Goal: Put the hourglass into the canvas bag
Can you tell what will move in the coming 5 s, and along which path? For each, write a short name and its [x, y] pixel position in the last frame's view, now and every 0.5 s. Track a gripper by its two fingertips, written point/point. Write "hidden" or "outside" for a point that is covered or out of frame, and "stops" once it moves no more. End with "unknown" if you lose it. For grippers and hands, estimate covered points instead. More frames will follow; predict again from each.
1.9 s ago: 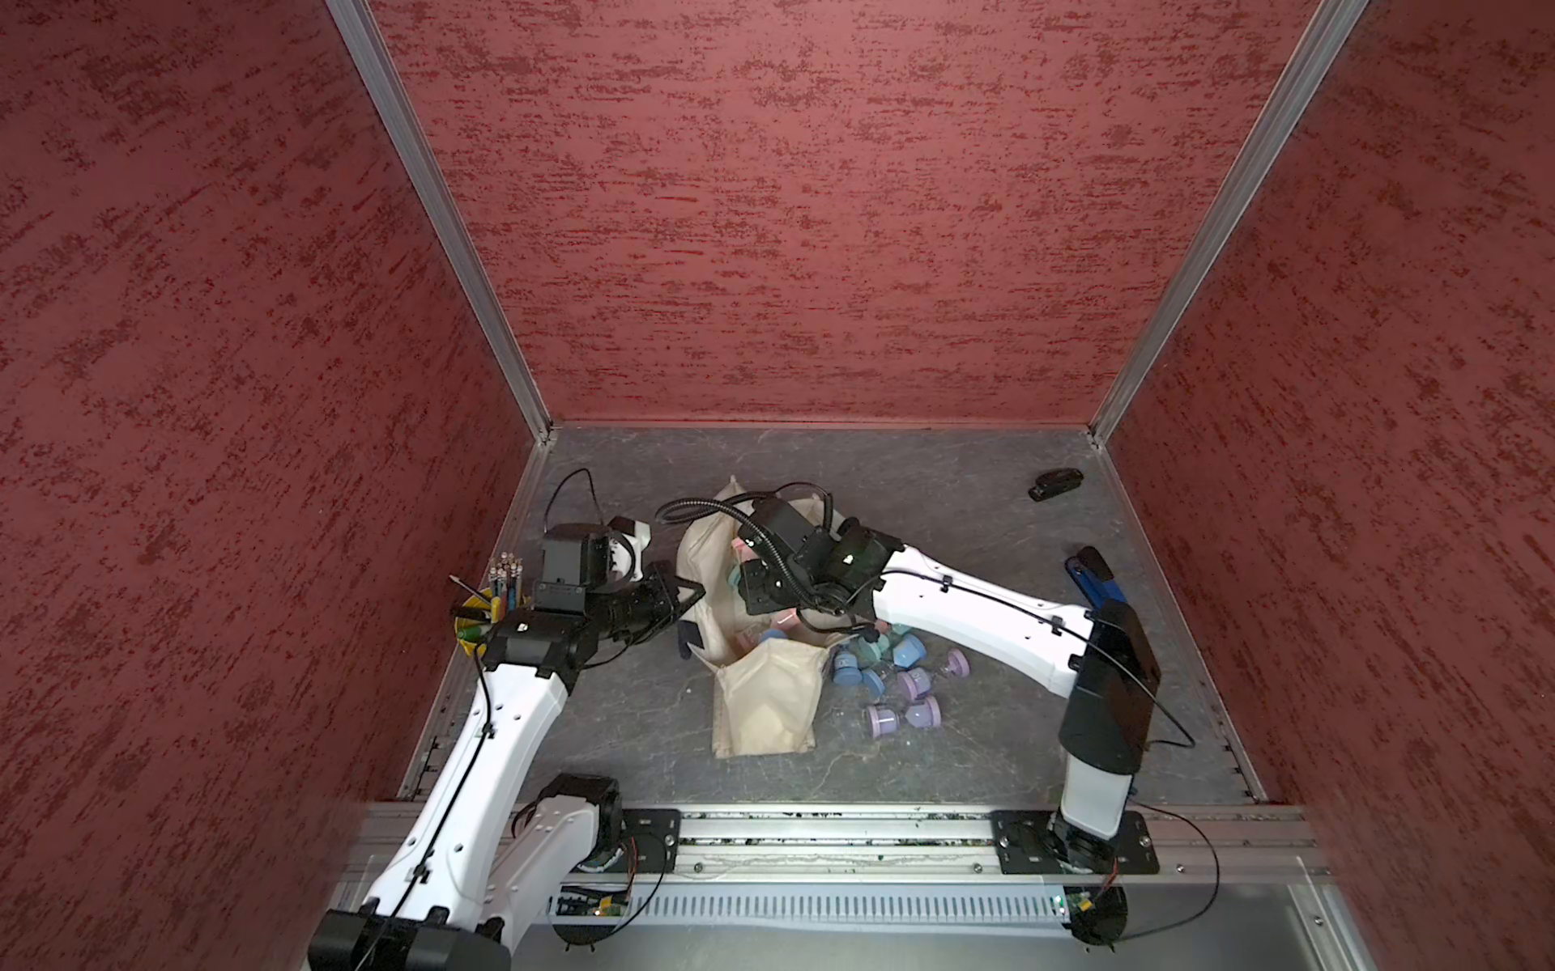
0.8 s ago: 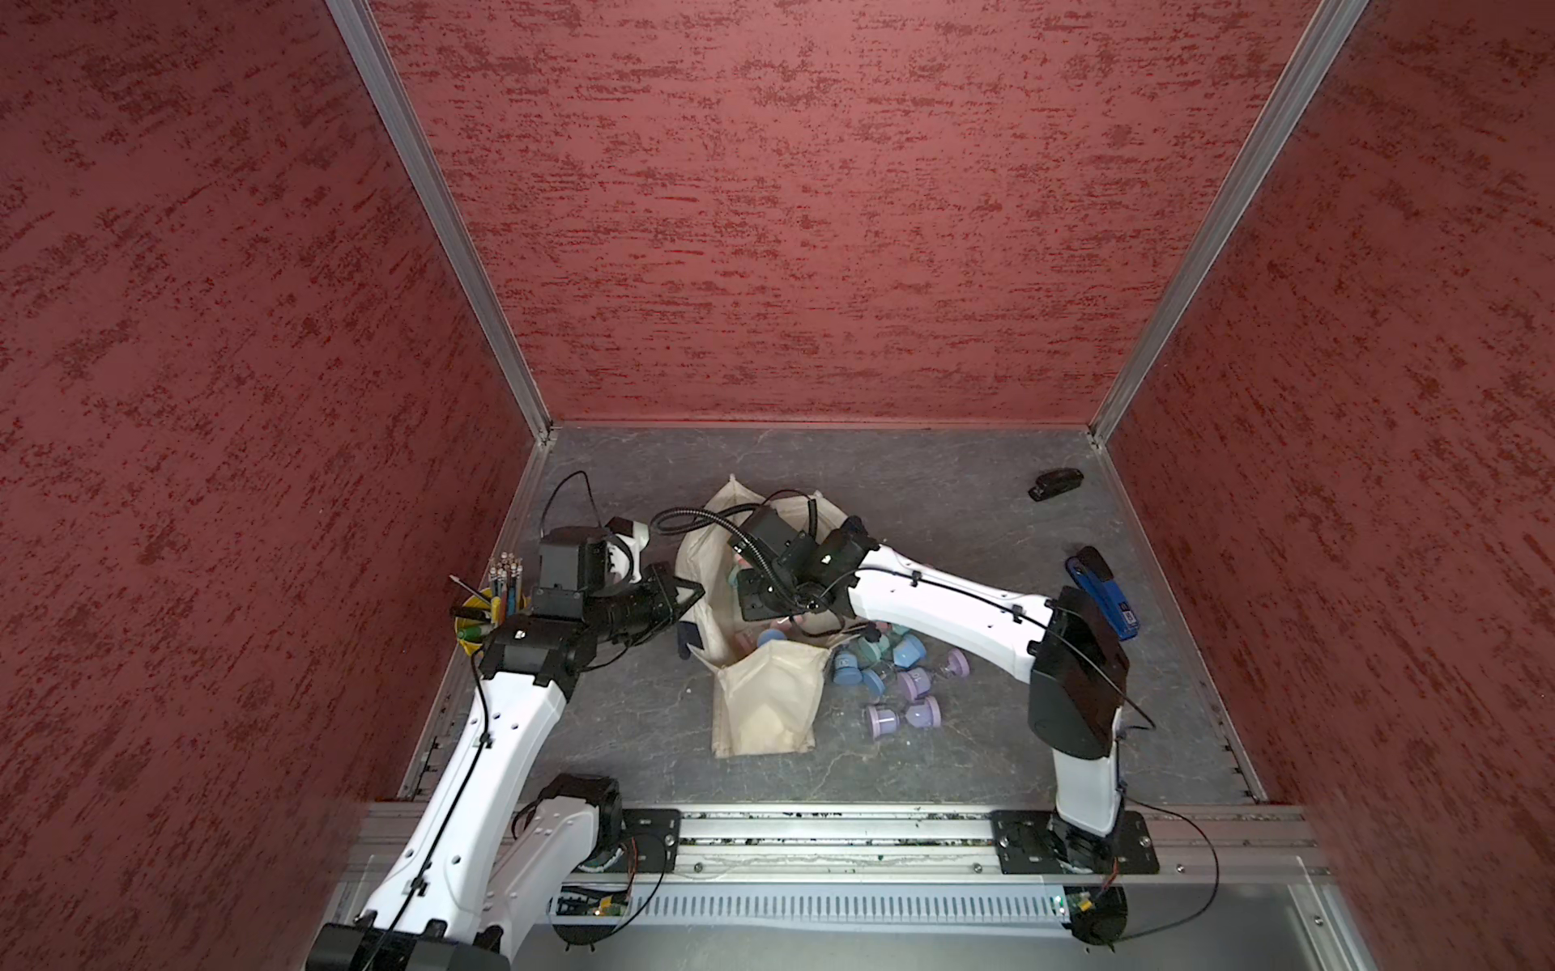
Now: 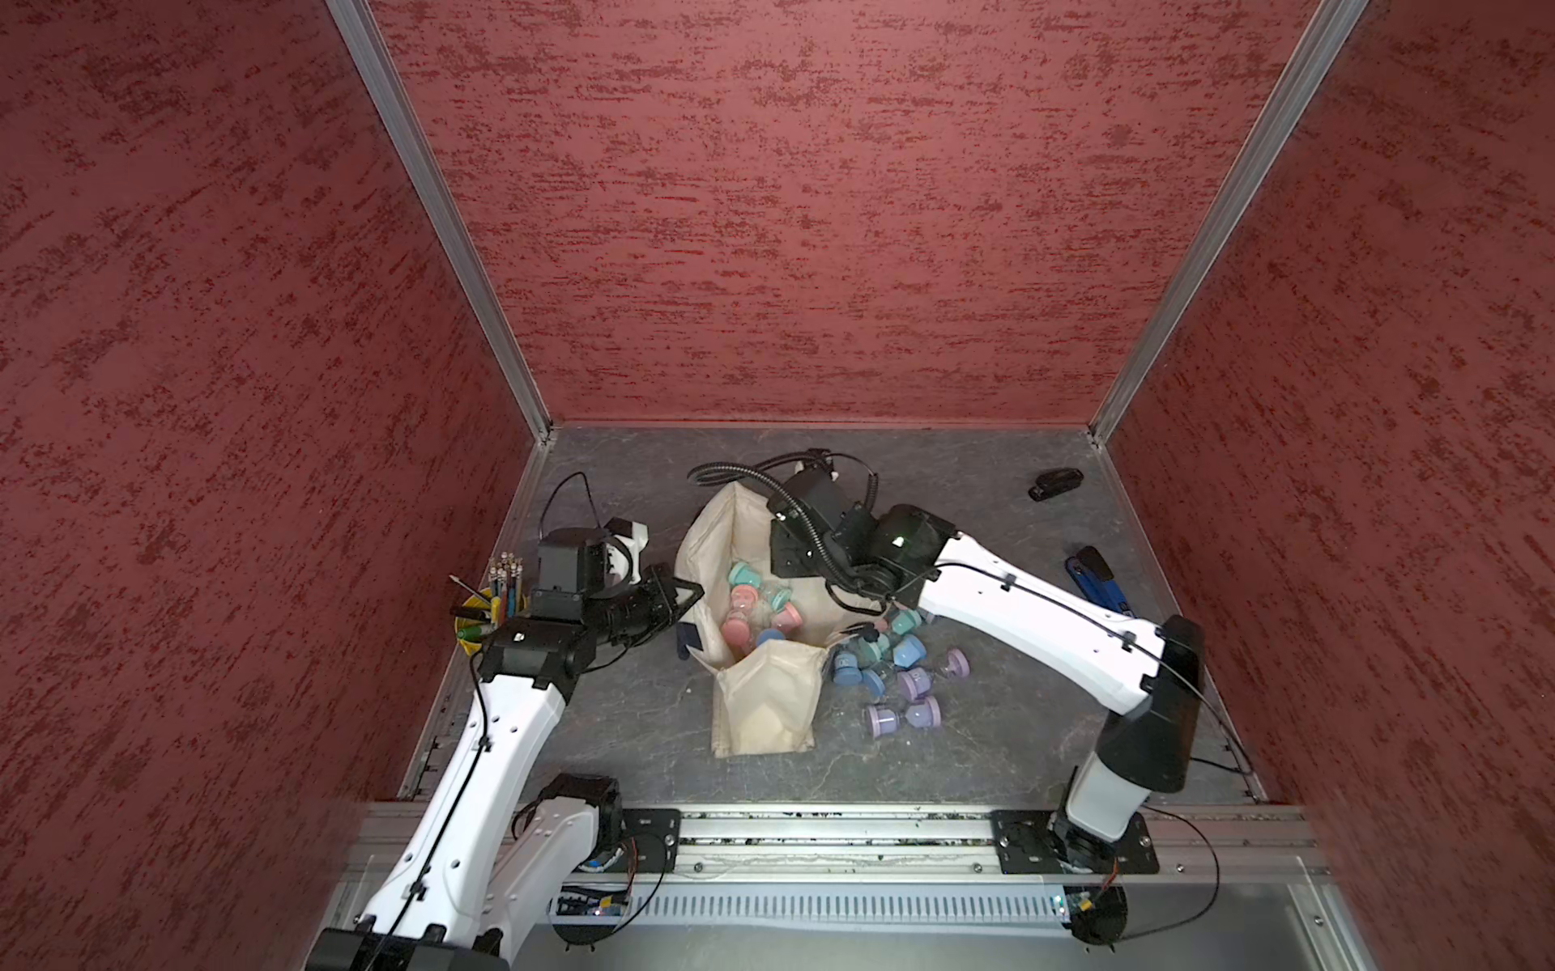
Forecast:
right gripper: [777, 553]/[785, 575] [923, 551]/[935, 570] [919, 574]/[936, 588] [906, 578]/[925, 595] stops

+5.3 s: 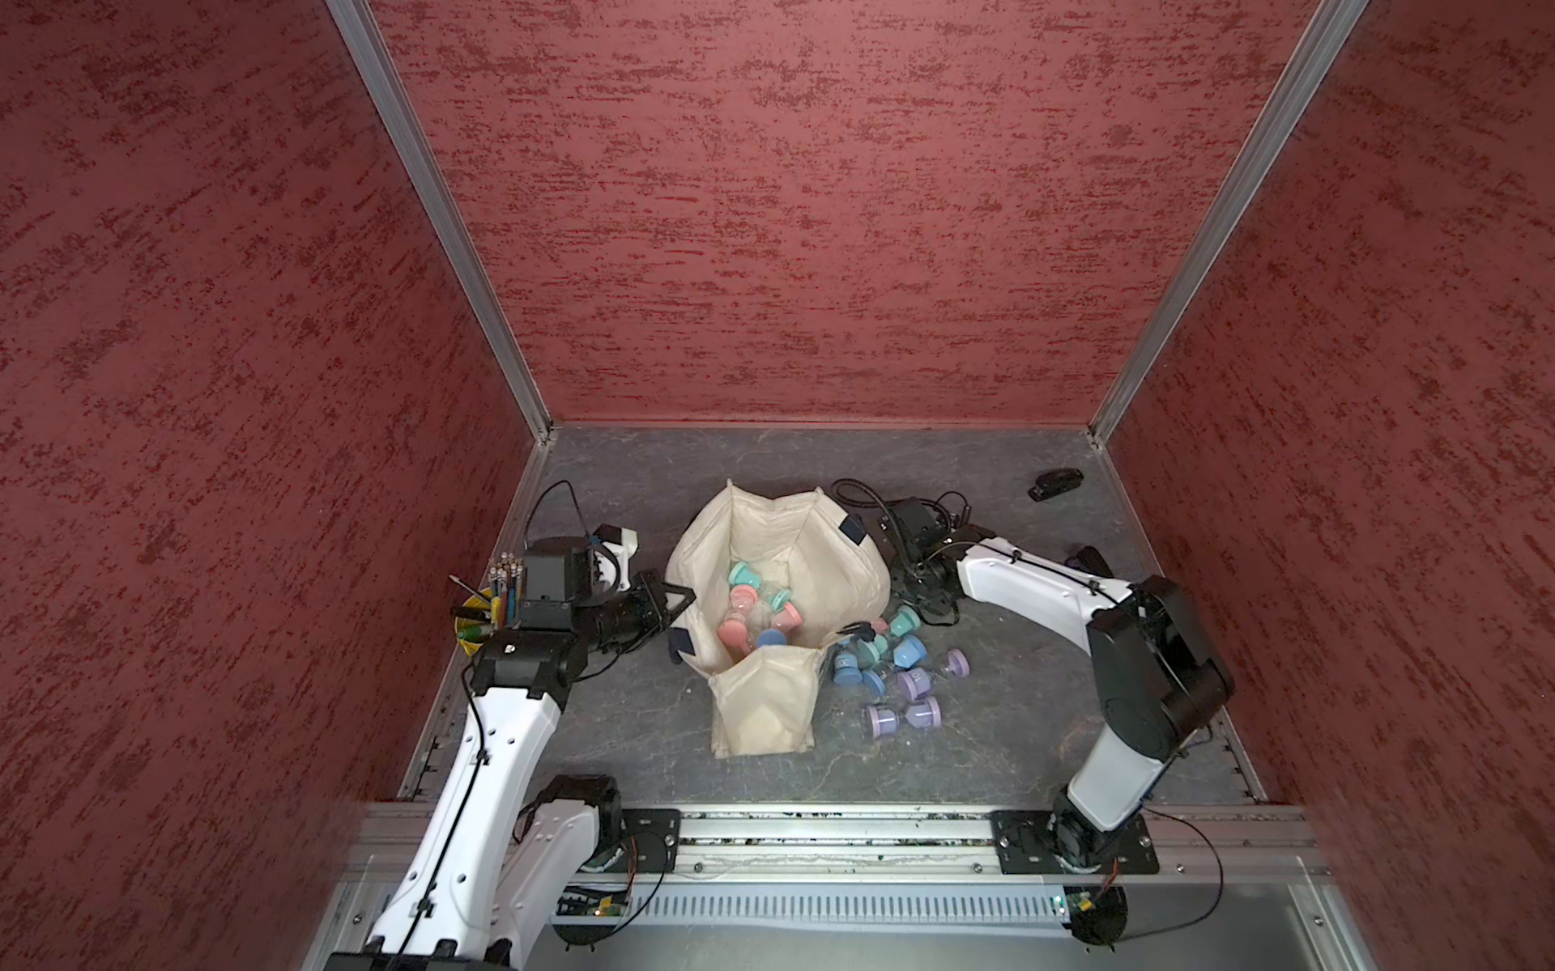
pink hourglass: hidden hidden [933, 527] [900, 494] [837, 484] [783, 512] [761, 555] [745, 600] [736, 628] stops
right gripper: [899, 580]/[916, 590] [903, 578]/[920, 588] [921, 543]/[938, 539] [893, 503]/[910, 496] [834, 499]/[851, 490] [784, 531]/[799, 519] [764, 570]/[777, 558] [750, 610]/[760, 596] [741, 635]/[751, 619] [741, 624]/[754, 607] [786, 608]/[800, 599]

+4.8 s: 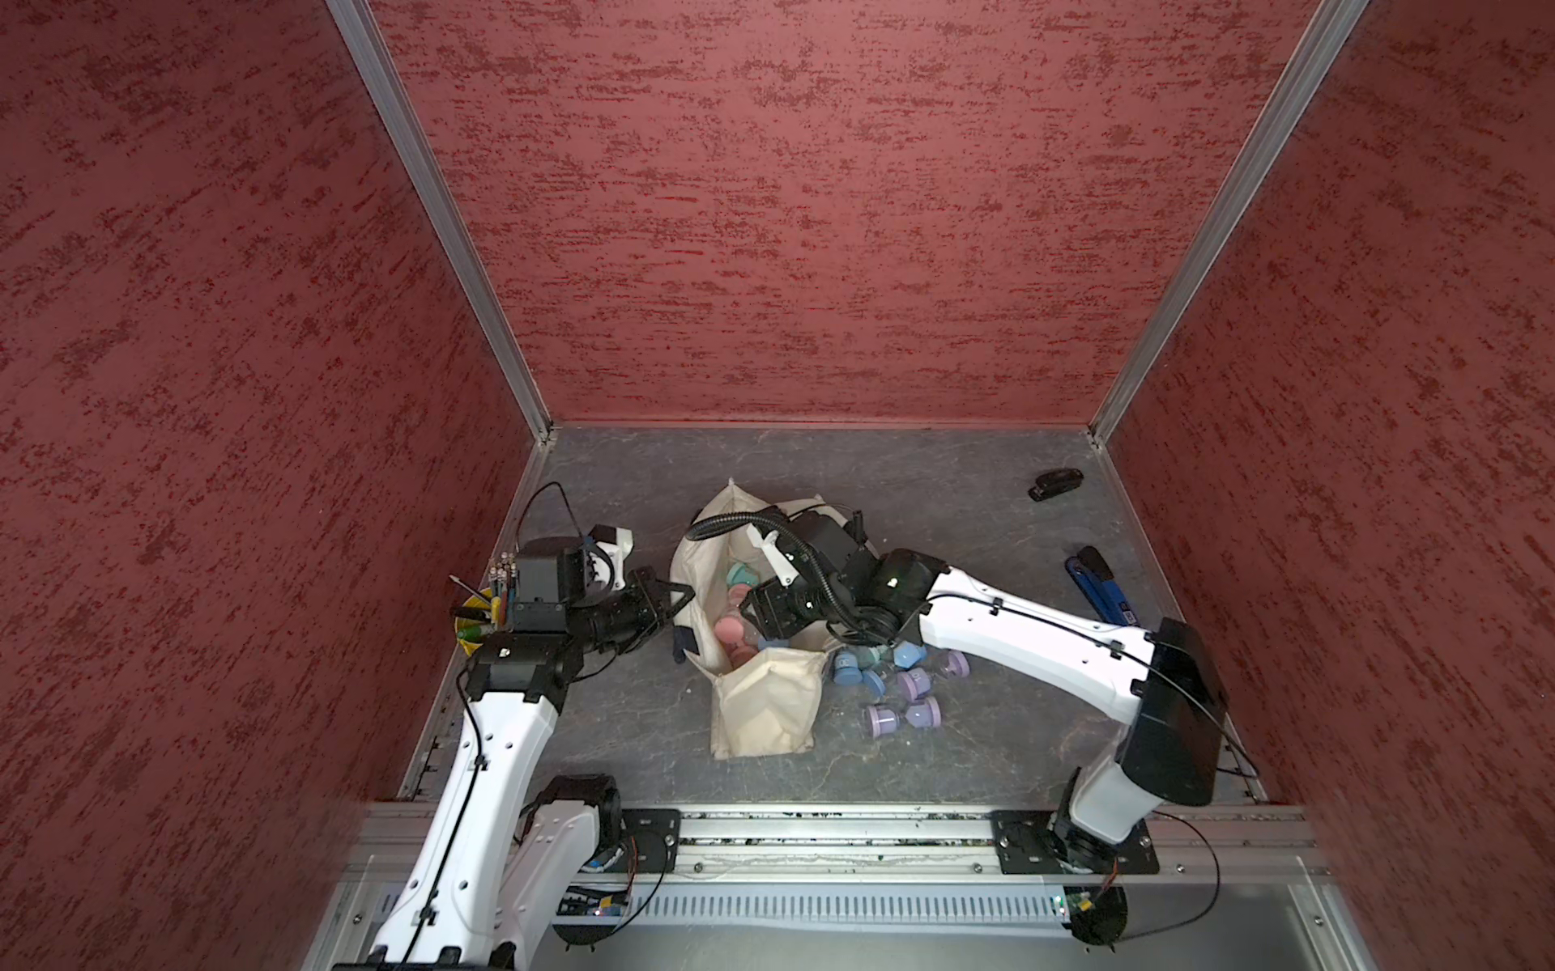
right gripper: [741, 614]/[756, 597] [853, 598]/[866, 601] [942, 596]/[953, 616] [937, 643]/[947, 663] [930, 651]/[941, 672] [919, 655]/[931, 678] [913, 661]/[924, 684] [918, 669]/[930, 688] [931, 665]/[940, 682] [934, 661]/[945, 678] [944, 645]/[956, 665]

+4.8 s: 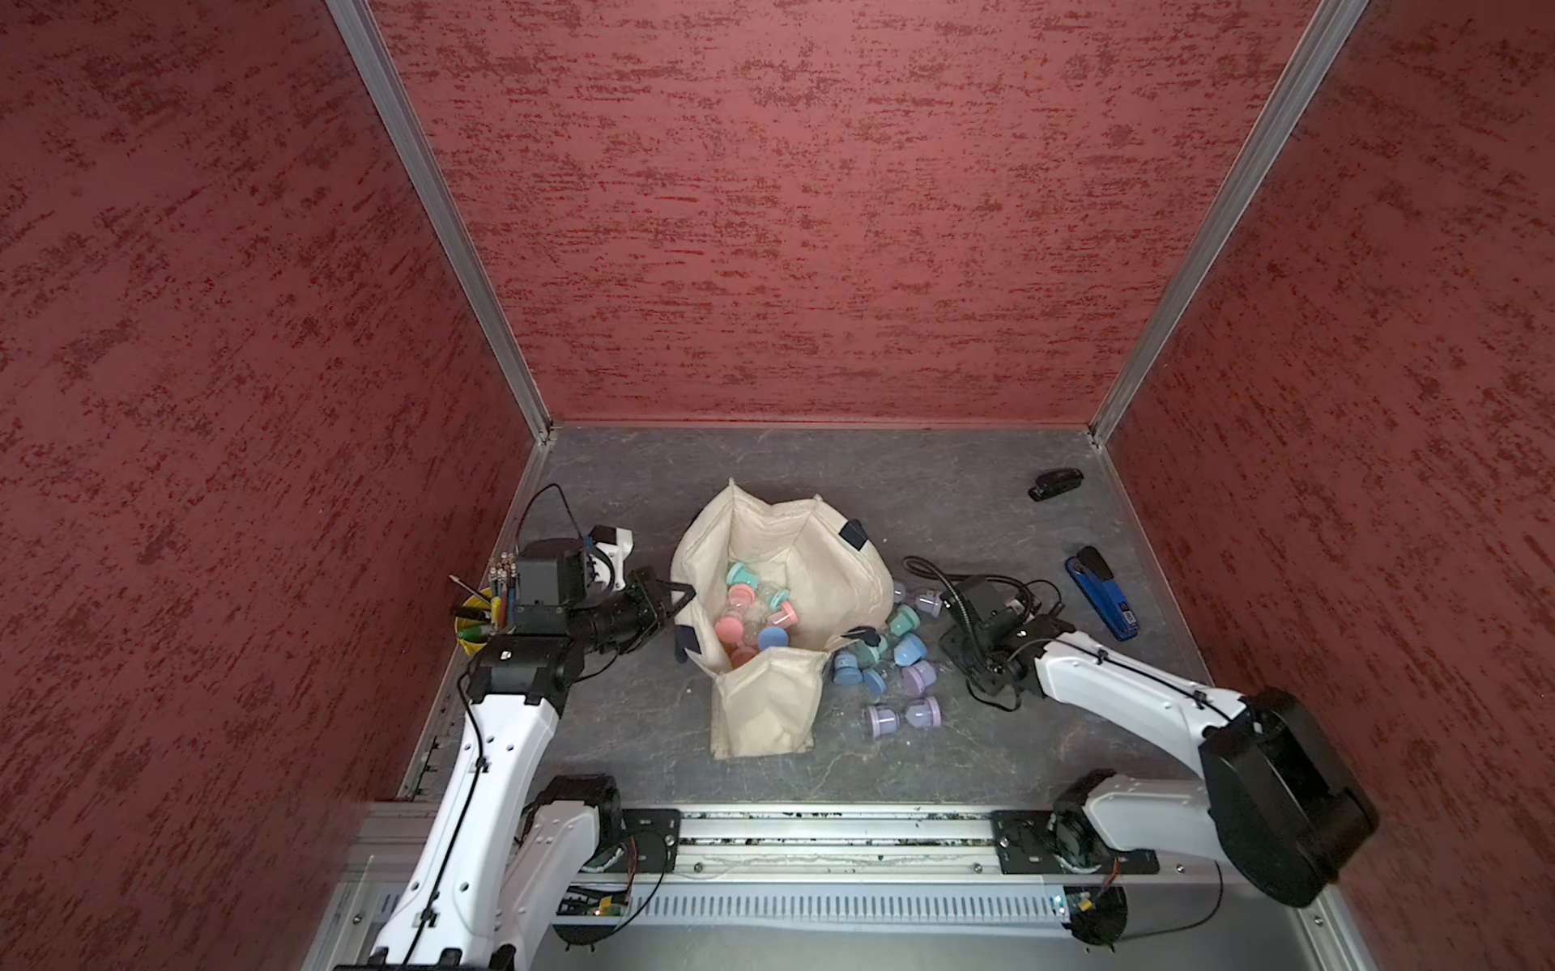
purple hourglass: [938, 668] [943, 663] [943, 660] [944, 660] [958, 645] [975, 597] [972, 539] [906, 514] [812, 532] [764, 582] [760, 613]
right gripper: [940, 653]/[952, 672] [949, 632]/[962, 652] [938, 646]/[952, 665] [939, 651]/[953, 667] [951, 638]/[966, 650] [967, 590]/[983, 602] [963, 533]/[980, 544] [898, 509]/[916, 517] [801, 527]/[821, 530] [751, 577]/[771, 577] [747, 609]/[766, 609]

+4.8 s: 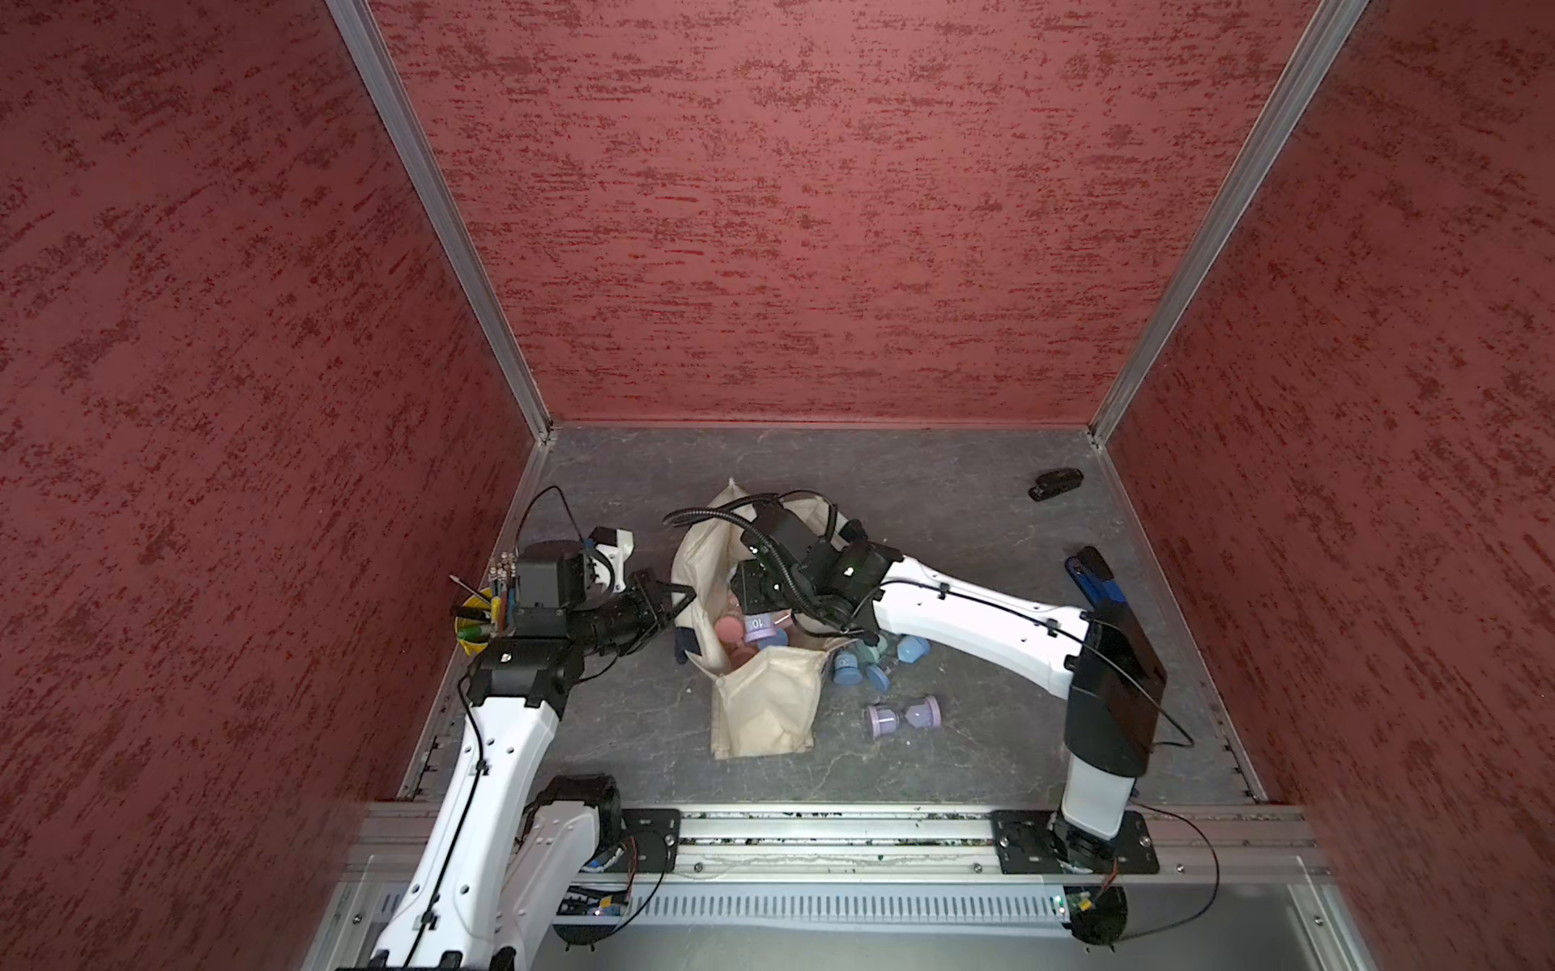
right gripper: [748, 602]/[768, 602] [744, 619]/[763, 619] [737, 621]/[758, 622] [780, 577]/[799, 587] [877, 561]/[889, 580] [911, 617]/[922, 638] [907, 663]/[917, 685] [901, 689]/[912, 709] stops

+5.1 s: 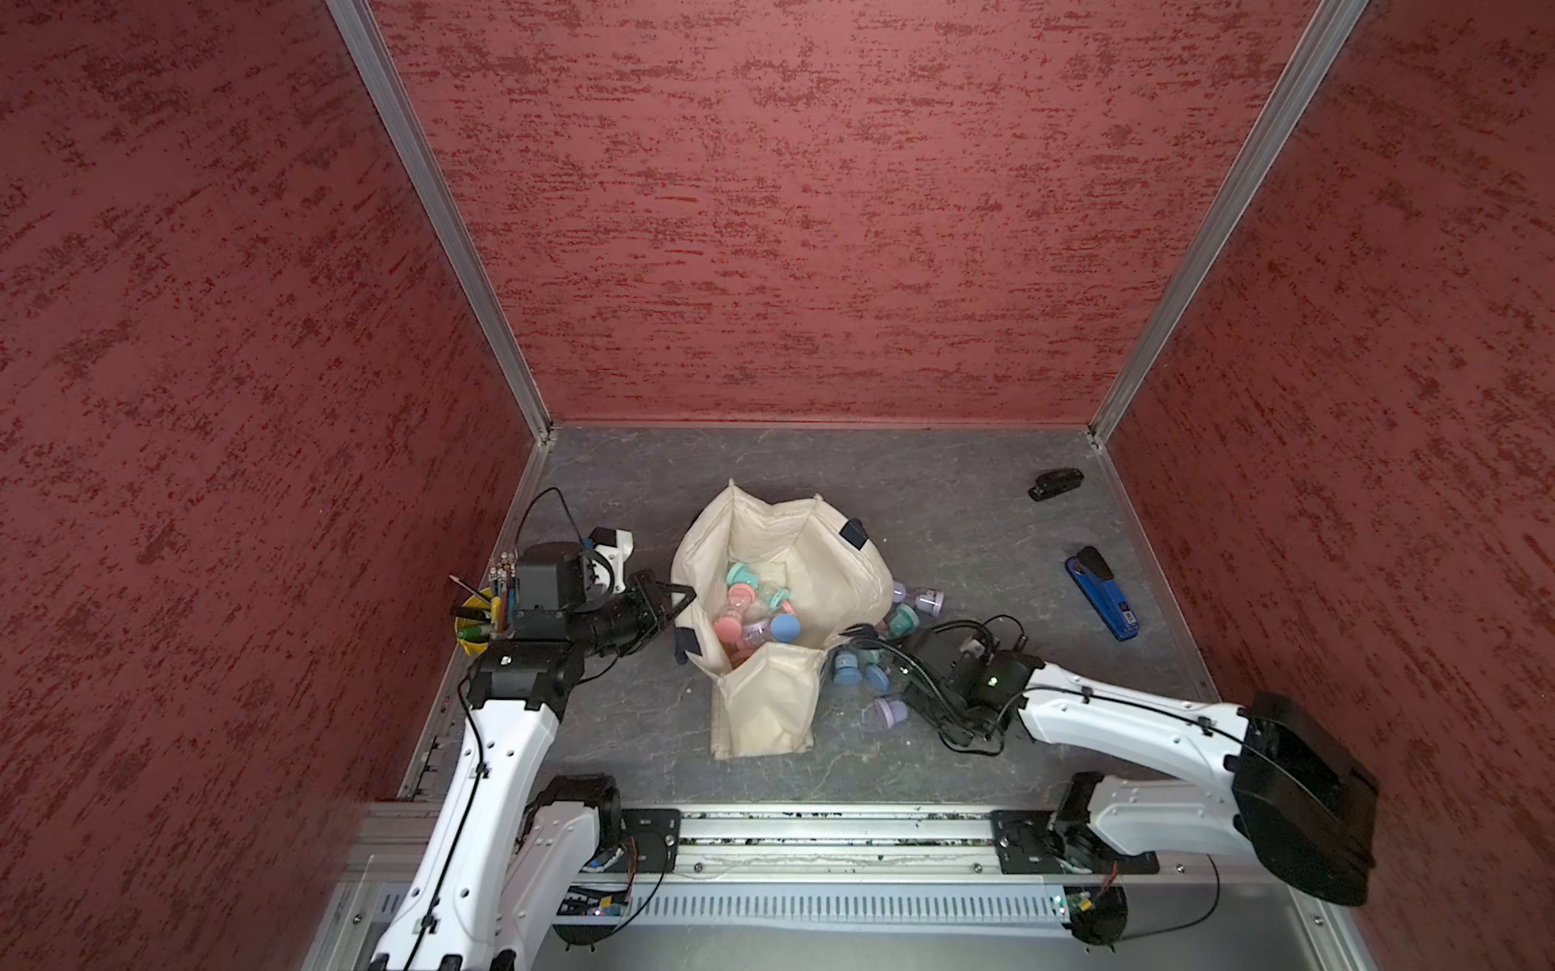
purple hourglass: [911, 706] [947, 686] [957, 682] [962, 687] [965, 695] [965, 675] [951, 648] [845, 571] [775, 522] [764, 570] [761, 592]
right gripper: [909, 697]/[916, 714] [945, 676]/[952, 693] [950, 668]/[962, 687] [948, 656]/[962, 676] [955, 688]/[972, 700] [955, 668]/[972, 680] [941, 642]/[958, 653] [836, 577]/[853, 582] [761, 551]/[777, 551] [762, 570]/[781, 573] [788, 540]/[807, 550]

